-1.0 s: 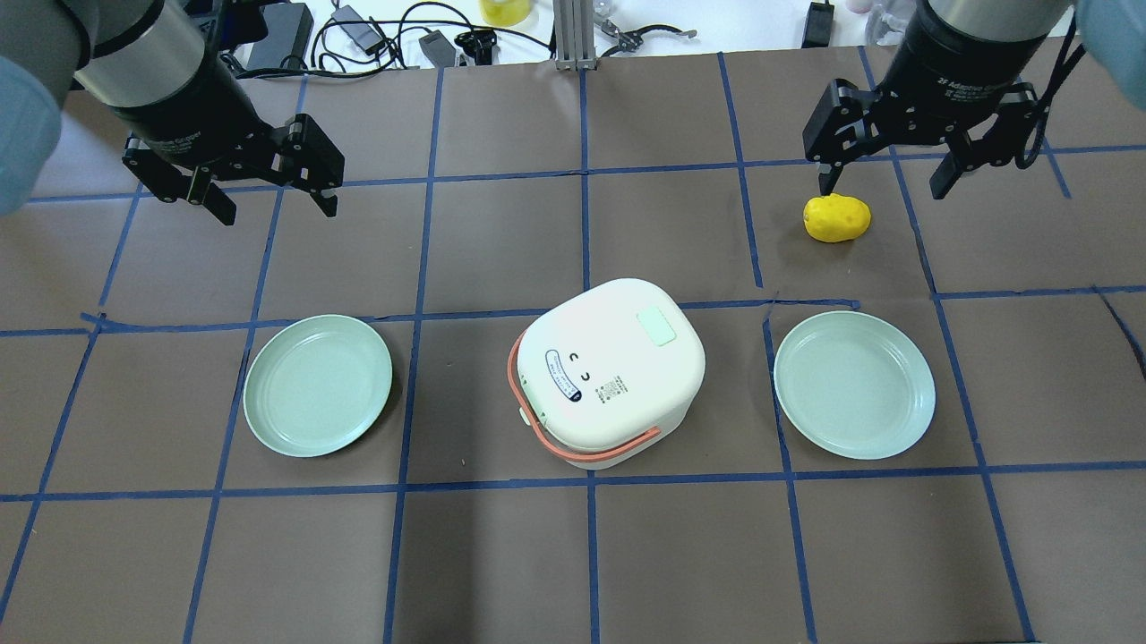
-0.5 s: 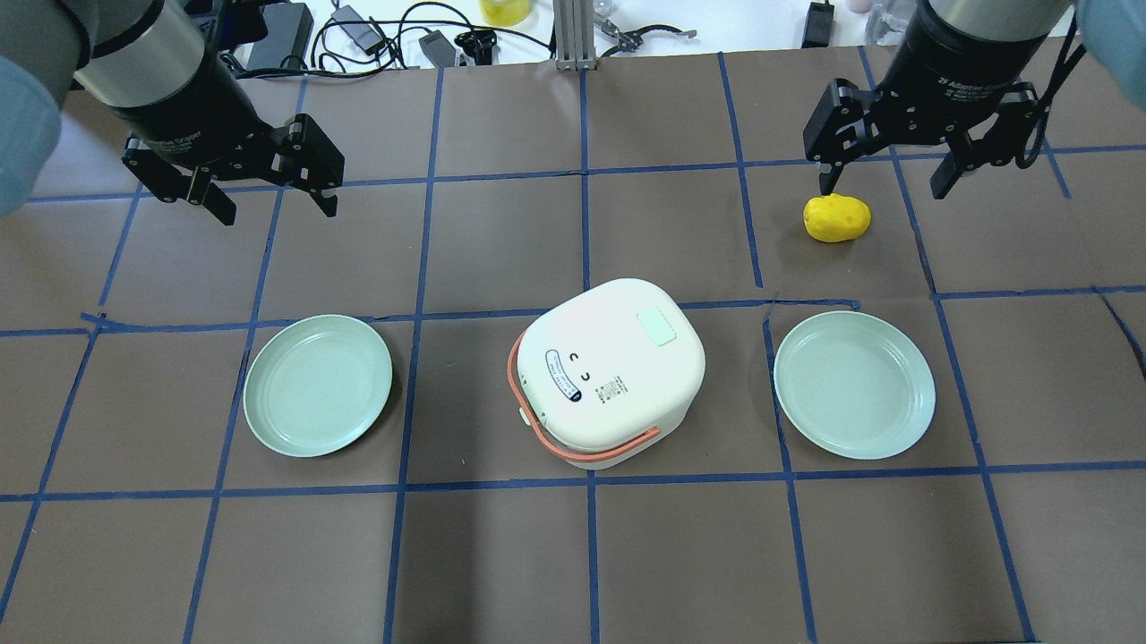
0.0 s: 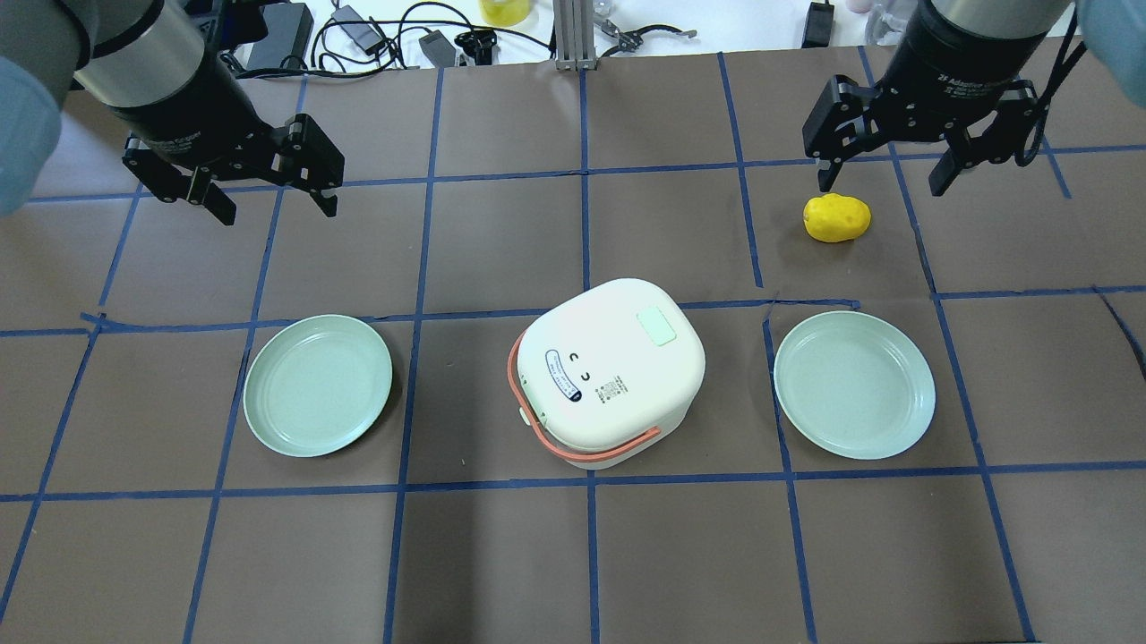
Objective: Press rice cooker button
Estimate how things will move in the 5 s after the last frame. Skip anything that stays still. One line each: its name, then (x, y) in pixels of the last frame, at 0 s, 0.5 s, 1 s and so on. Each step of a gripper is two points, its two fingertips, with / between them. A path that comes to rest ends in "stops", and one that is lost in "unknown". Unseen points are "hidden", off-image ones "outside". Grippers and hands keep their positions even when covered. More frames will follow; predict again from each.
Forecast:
robot's right gripper: (827, 181)/(930, 186) (825, 180)/(928, 185) (827, 183)/(929, 188) (824, 187)/(925, 192) (834, 195)/(886, 198) (792, 221)/(792, 221) (713, 261)/(713, 261) (676, 296)/(676, 296) (665, 310)/(665, 310) (654, 320)/(654, 320) (656, 321)/(656, 321)

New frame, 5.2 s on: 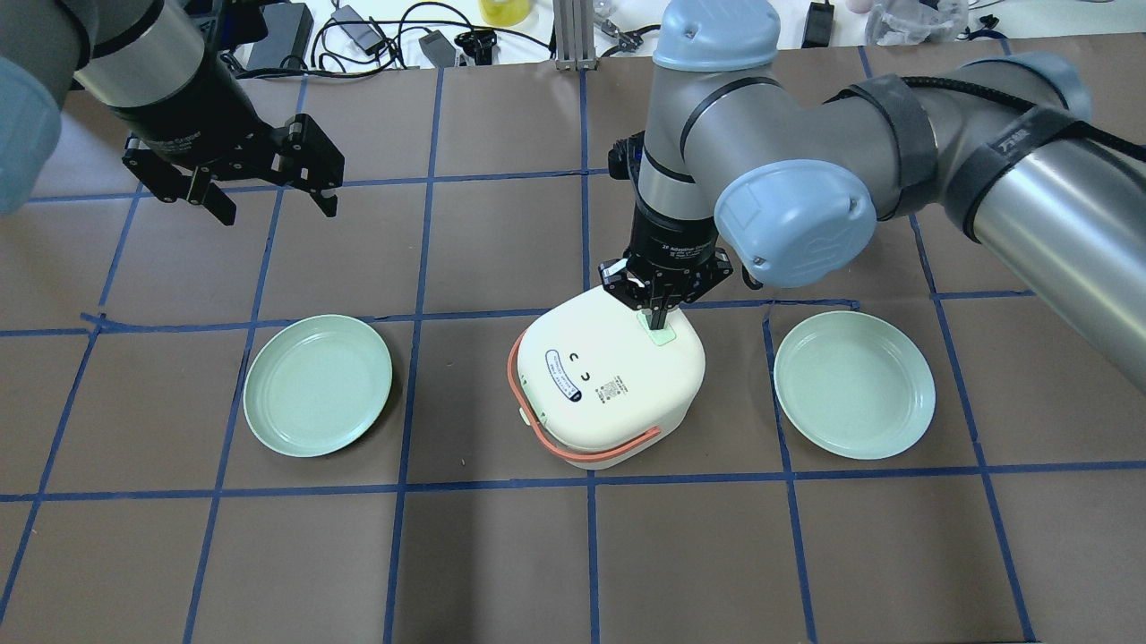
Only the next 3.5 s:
robot's right gripper: (656, 321)/(656, 321) (656, 321)/(656, 321) (656, 322)/(656, 322) (655, 283)/(658, 283) (681, 193)/(751, 188) (774, 150)/(868, 155) (809, 154)/(909, 161) (809, 157)/(910, 164)

